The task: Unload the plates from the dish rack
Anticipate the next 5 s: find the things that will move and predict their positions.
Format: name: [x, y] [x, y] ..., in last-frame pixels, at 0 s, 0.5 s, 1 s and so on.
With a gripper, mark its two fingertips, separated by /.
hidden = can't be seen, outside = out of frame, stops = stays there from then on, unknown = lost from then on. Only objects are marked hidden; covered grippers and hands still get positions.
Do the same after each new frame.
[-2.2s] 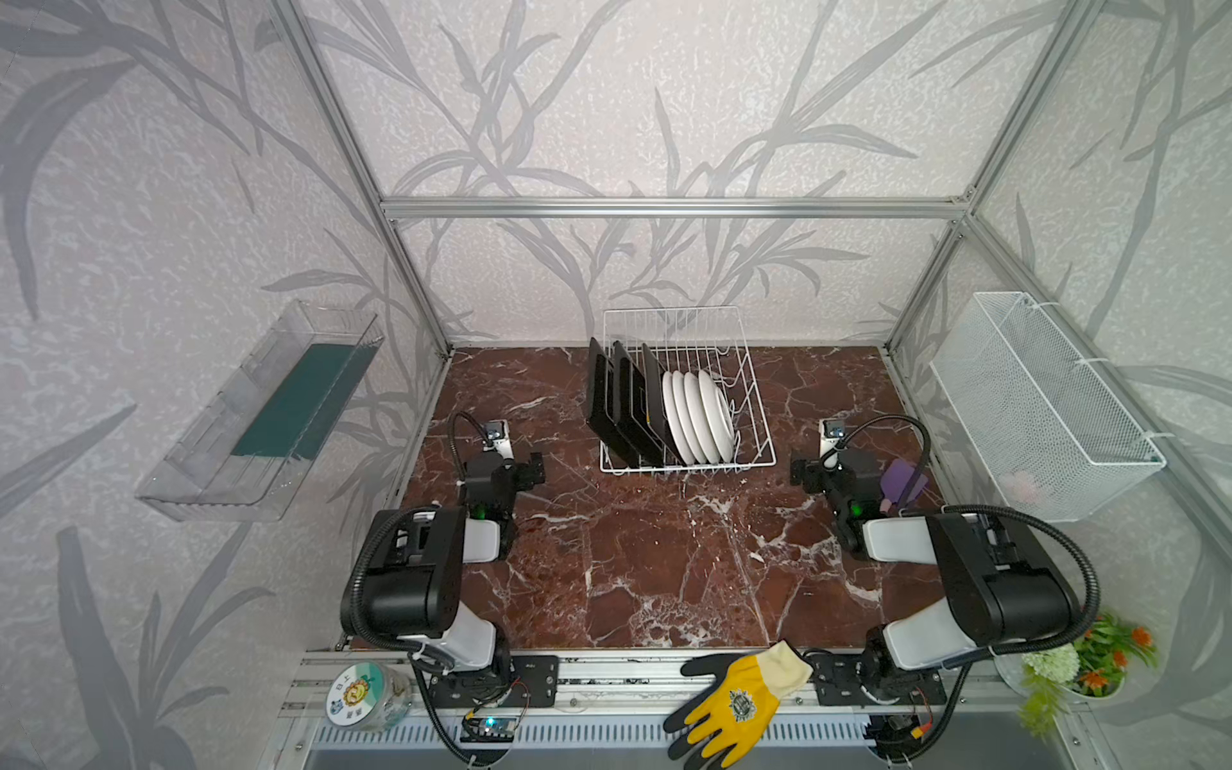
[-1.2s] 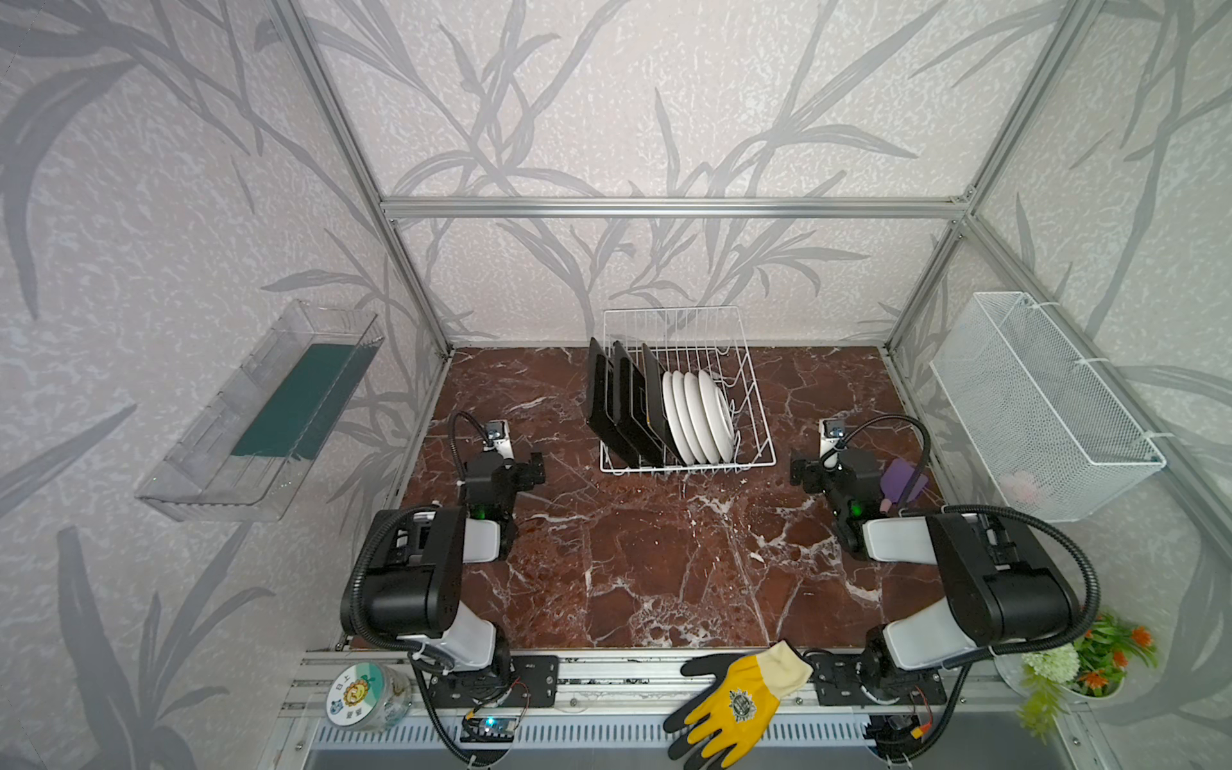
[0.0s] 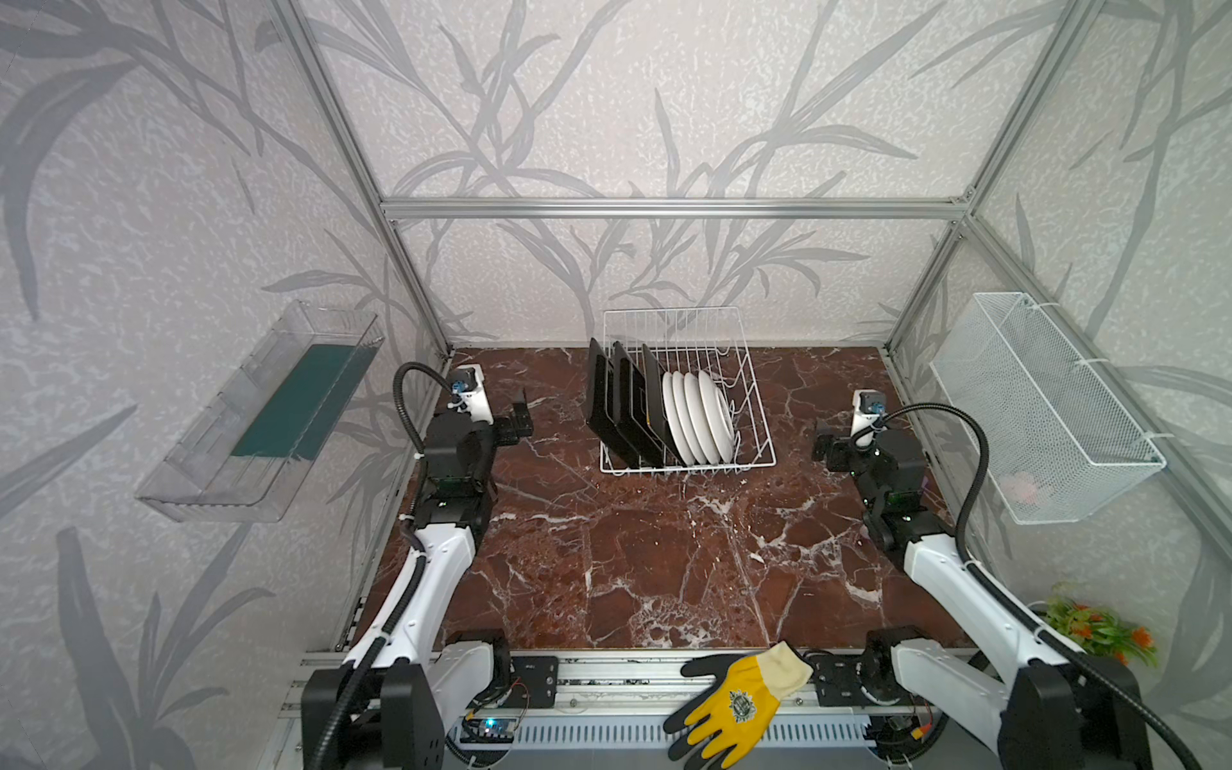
robot's left gripper: [468, 395]/[521, 390] [493, 359]/[540, 351] [554, 387]/[595, 377] [565, 386]/[599, 380] [573, 384]/[600, 380] [578, 388]/[604, 384] [586, 393]/[609, 389] [591, 399]/[612, 396] [598, 402]/[613, 399] [602, 402]/[613, 399] [609, 401]/[616, 399]
robot's right gripper: [817, 420]/[871, 420] [800, 412]/[849, 405] [778, 425]/[819, 415] [776, 426]/[817, 416] stops

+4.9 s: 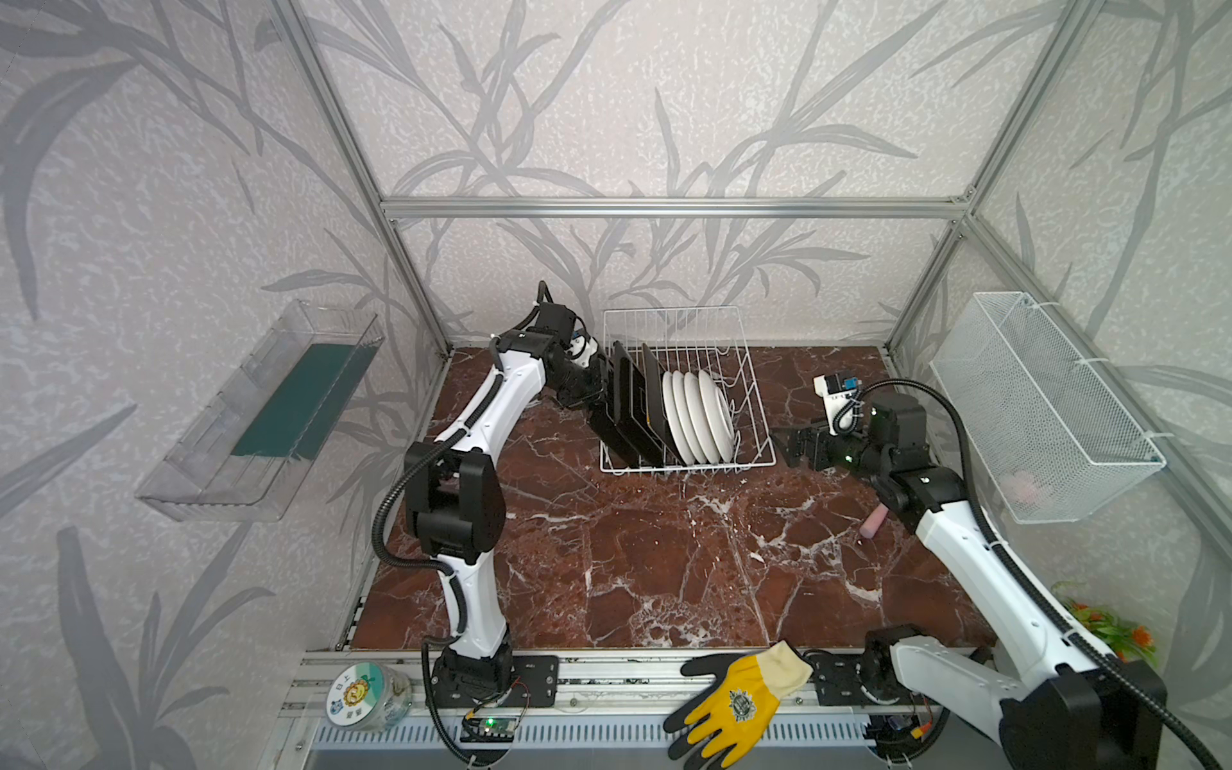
square floral plate: [610, 406] [612, 406] [612, 406] [612, 406] [611, 405] [602, 400] [591, 394] [580, 375] [574, 356] [586, 355] [614, 360]
robot's left gripper: [608, 402]/[615, 399] [610, 403]/[615, 400] [609, 404]/[615, 401] [608, 404]/[614, 402] [606, 402]/[612, 399] [602, 394]/[608, 392] [590, 386]/[596, 384] [578, 378]/[585, 376] [566, 359]/[573, 358] [576, 364]/[583, 366] [604, 371]/[610, 376]
robot's right gripper: [770, 431]/[810, 422] [770, 431]/[810, 422] [771, 430]/[812, 421] [770, 430]/[810, 421] [770, 429]/[810, 421] [769, 430]/[809, 421] [768, 430]/[808, 421] [766, 430]/[804, 421] [765, 417]/[802, 408] [763, 390]/[797, 387] [758, 380]/[787, 389]

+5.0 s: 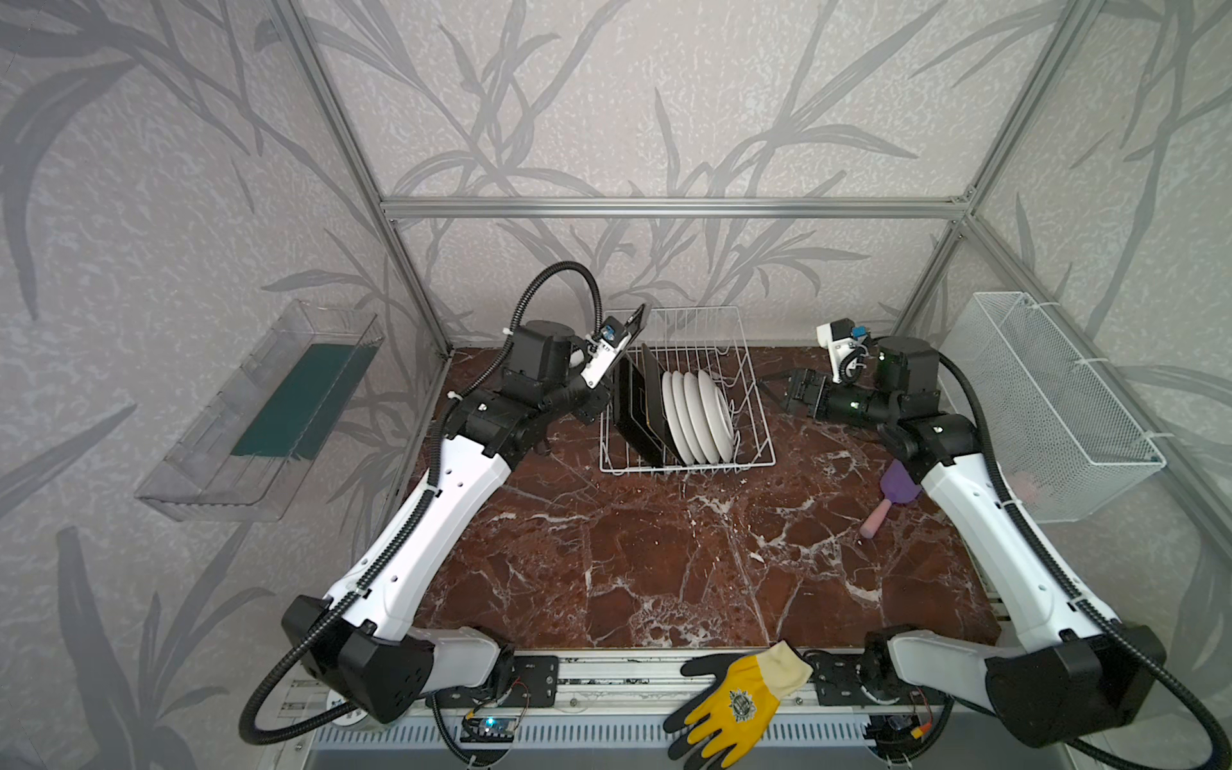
square floral plate: [612, 360] [635, 354] [652, 355] [666, 362] [667, 354] [665, 359] [663, 360] [660, 361] [666, 361] [686, 356] [705, 350]
robot's left gripper: [602, 368]/[608, 374] [615, 381]/[620, 387] [626, 378]/[629, 385] [648, 377]/[649, 384] [650, 375]/[651, 382] [649, 377]/[650, 384] [647, 378]/[648, 385] [646, 378]/[647, 384] [641, 360]/[648, 392] [609, 343]/[636, 389] [546, 313]/[602, 348]
robot's right gripper: [758, 381]/[787, 389] [758, 370]/[786, 382] [755, 355]/[779, 372] [718, 340]/[740, 362] [702, 352]/[717, 369] [696, 356]/[705, 368] [693, 362]/[699, 371] [695, 366]/[698, 372] [698, 367]/[700, 373] [719, 356]/[721, 362] [741, 356]/[743, 362]

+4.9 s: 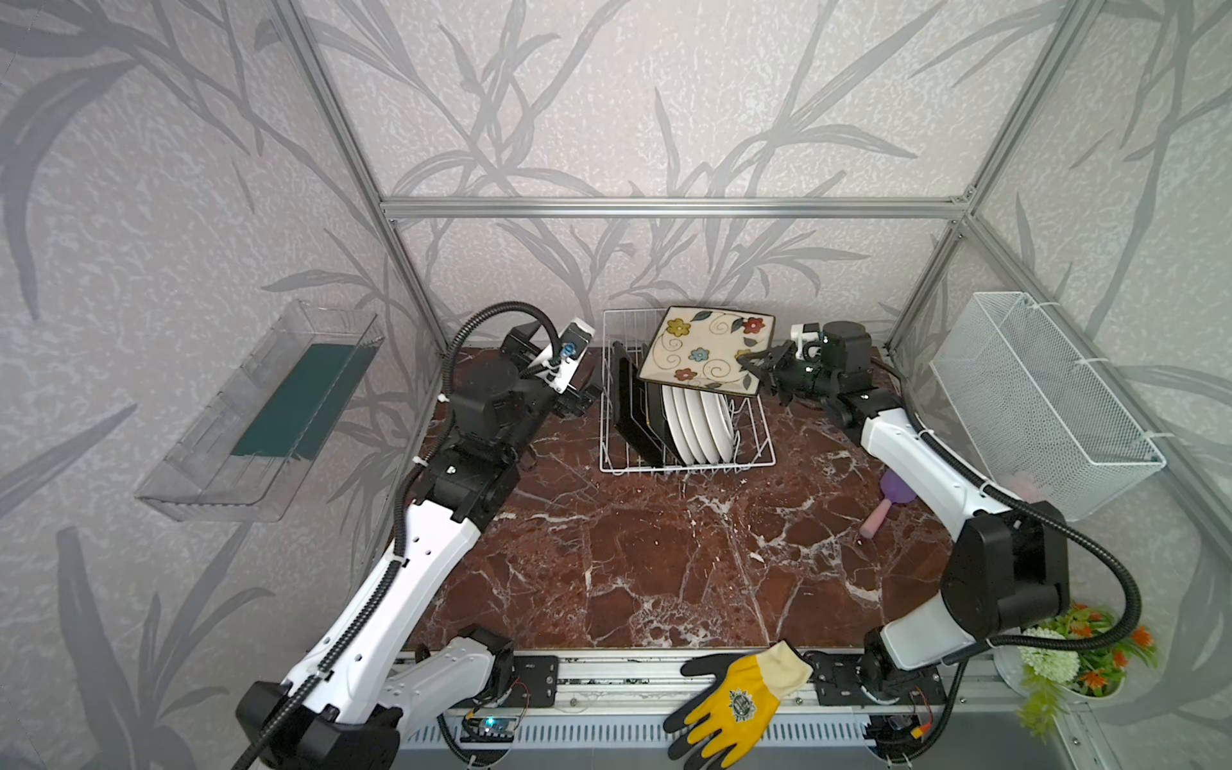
square floral plate: [706, 350] [702, 348] [697, 345] [691, 345] [684, 345] [683, 346] [681, 345] [681, 345] [683, 346] [677, 348] [625, 328]
robot's left gripper: [549, 323]/[601, 361] [575, 308]/[623, 328] [604, 337]/[636, 341] [619, 347]/[646, 343] [637, 352]/[656, 350] [648, 353]/[656, 352] [649, 350]/[652, 349] [648, 350]/[651, 348] [648, 348]/[651, 346] [642, 351]/[645, 348] [593, 328]/[597, 326]
robot's right gripper: [738, 356]/[740, 362] [738, 355]/[740, 359] [733, 351]/[734, 354] [729, 346]/[730, 349] [719, 348]/[720, 351] [717, 351]/[718, 353] [716, 350]/[716, 352] [715, 351]/[716, 354] [716, 348]/[718, 354] [719, 342]/[727, 356] [730, 363]/[746, 364]

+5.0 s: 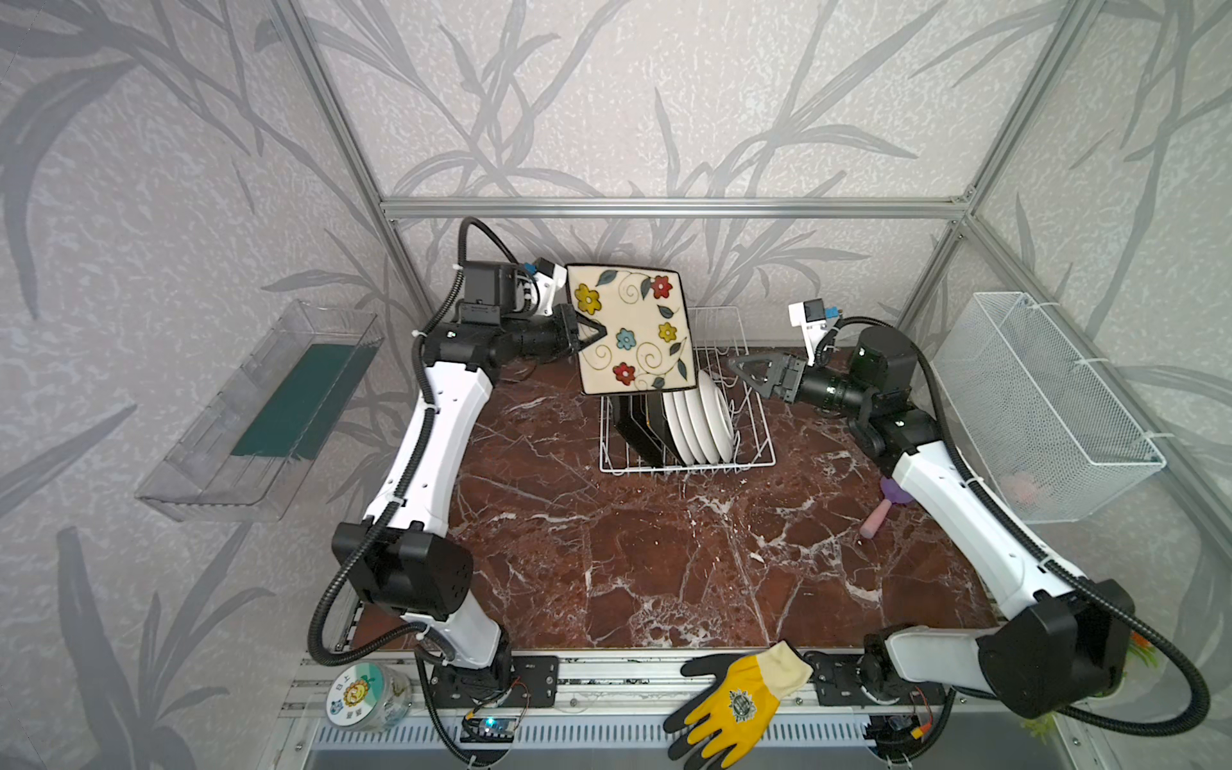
square floral plate: [631, 329] [535, 306] [524, 362] [527, 395] [537, 414] [545, 412] [552, 412] [554, 412] [550, 413] [547, 418] [547, 426]
robot's left gripper: [600, 331]/[604, 329] [508, 310]/[514, 308] [495, 366]/[502, 365] [504, 400]/[511, 399] [516, 408]/[522, 408] [524, 407]/[529, 405] [533, 411]/[537, 409] [531, 405]/[535, 404] [525, 410]/[530, 407] [517, 420]/[528, 415] [500, 432]/[518, 426]
robot's right gripper: [730, 360]/[745, 362] [726, 389]/[745, 381] [711, 415]/[733, 398] [709, 423]/[735, 406] [715, 426]/[742, 408] [715, 427]/[744, 410] [718, 437]/[753, 430] [719, 436]/[754, 431] [719, 437]/[754, 432] [721, 442]/[757, 437] [726, 445]/[762, 441]

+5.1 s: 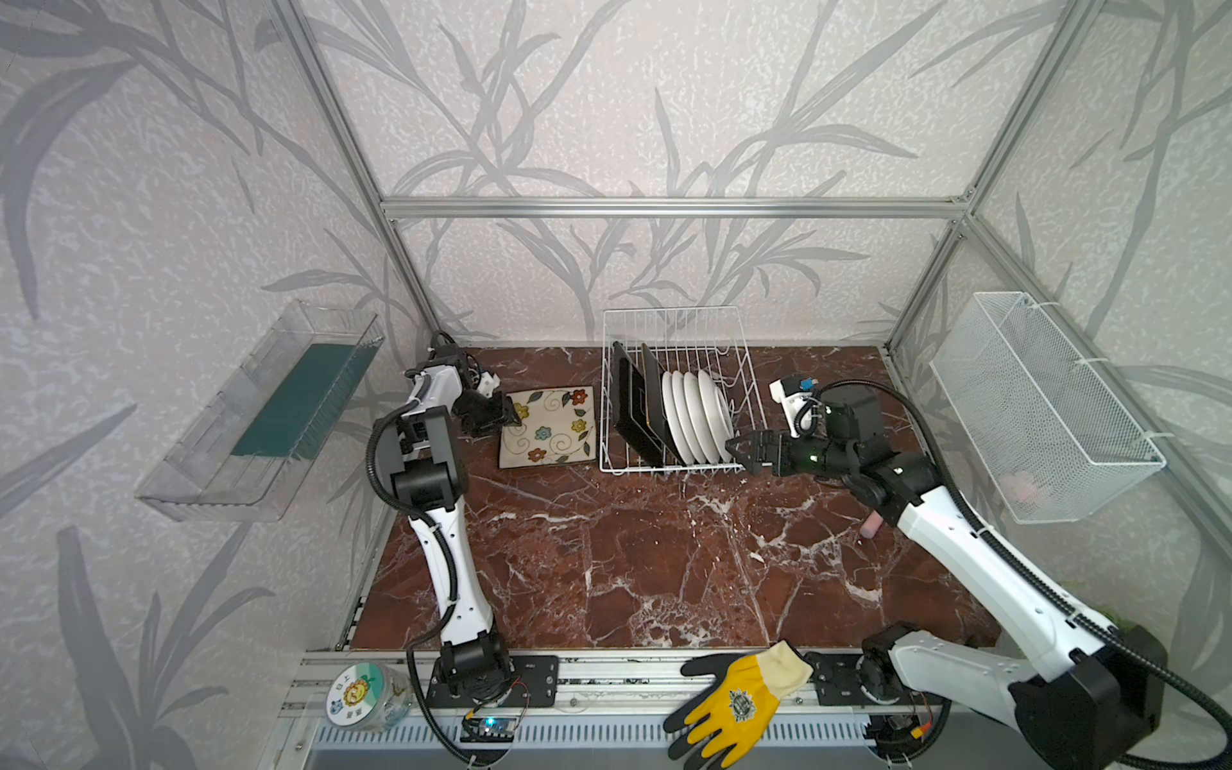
robot's left gripper: [499, 432]/[519, 425] [488, 435]/[519, 423] [499, 398]/[535, 387] [540, 374]/[577, 368] [580, 392]/[615, 391] [600, 397]/[628, 393] [613, 403]/[635, 400] [622, 402]/[637, 400] [628, 399]/[636, 397] stops

